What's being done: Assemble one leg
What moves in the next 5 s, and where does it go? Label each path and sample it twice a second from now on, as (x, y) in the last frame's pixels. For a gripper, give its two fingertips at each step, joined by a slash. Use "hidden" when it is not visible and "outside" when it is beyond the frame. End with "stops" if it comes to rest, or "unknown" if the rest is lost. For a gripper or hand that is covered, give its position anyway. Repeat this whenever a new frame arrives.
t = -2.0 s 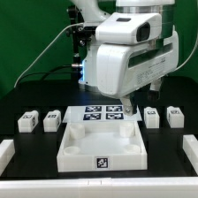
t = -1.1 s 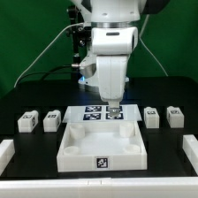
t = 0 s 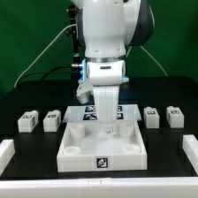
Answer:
white square tabletop: (102, 146) (102, 146) (101, 146) (99, 146) (109, 148) (136, 154) (150, 158) stops
gripper: (108, 133)/(108, 122) (105, 135)/(106, 126) (106, 131)/(106, 130) (106, 131)/(106, 130) (112, 131)/(112, 130) (133, 138)/(133, 137) (146, 142)/(146, 140) (147, 143)/(146, 142) (148, 150)/(144, 136) (148, 151)/(143, 135) (148, 141)/(145, 126)

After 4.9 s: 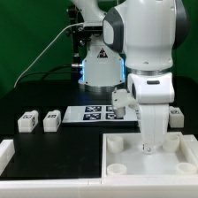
gripper: (148, 148)/(144, 132) (159, 129)/(167, 117) (167, 122)/(190, 114) (170, 118)/outside (169, 115)/outside (168, 112)/(196, 110) (167, 113)/(195, 113) (168, 117)/(195, 117) (169, 118)/(190, 118) (174, 118)/(186, 118) (174, 118)/(186, 118)

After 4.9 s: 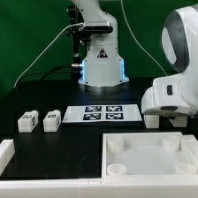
white table leg with tags: (177, 117) (175, 105) (171, 75) (176, 84) (183, 82) (187, 96) (187, 125) (188, 140) (188, 144) (188, 148) (188, 149)
gripper: (174, 118)/(186, 118) (168, 100)/(181, 99) (165, 71)/(181, 70) (170, 79)/(185, 77) (176, 63)/(194, 60) (175, 77)/(192, 75) (178, 116)/(196, 114) (177, 125)/(195, 123) (178, 128)/(196, 126) (177, 136)/(195, 133) (178, 136)/(196, 134)

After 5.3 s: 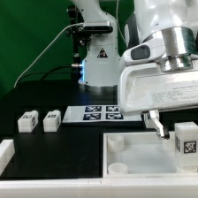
gripper: (169, 138)/outside (167, 138)/outside (168, 131)/outside (170, 112)/outside (173, 109)/outside (170, 111)/outside (164, 130)/outside (166, 139)/outside (176, 138)/(194, 136) (178, 138)/(196, 139) (181, 137)/(193, 143)

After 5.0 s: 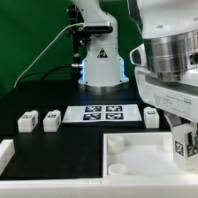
white table leg with tags: (186, 149) (187, 149) (187, 150) stops
gripper: (181, 137)/(193, 143) (185, 137)/(192, 144) (175, 132)/outside (171, 138)/outside (180, 141)/outside (184, 139)/outside (182, 140)/(191, 147) (181, 138)/outside (174, 143)/outside (172, 145)/outside (179, 143)/outside

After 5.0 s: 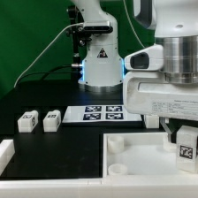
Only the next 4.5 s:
gripper: (179, 143)/outside (180, 142)/(188, 149) (174, 142)/outside (169, 145)/outside (170, 145)/outside (179, 144)/outside (182, 143)/(192, 150) (182, 140)/(192, 153) (172, 141)/outside (171, 142)/outside

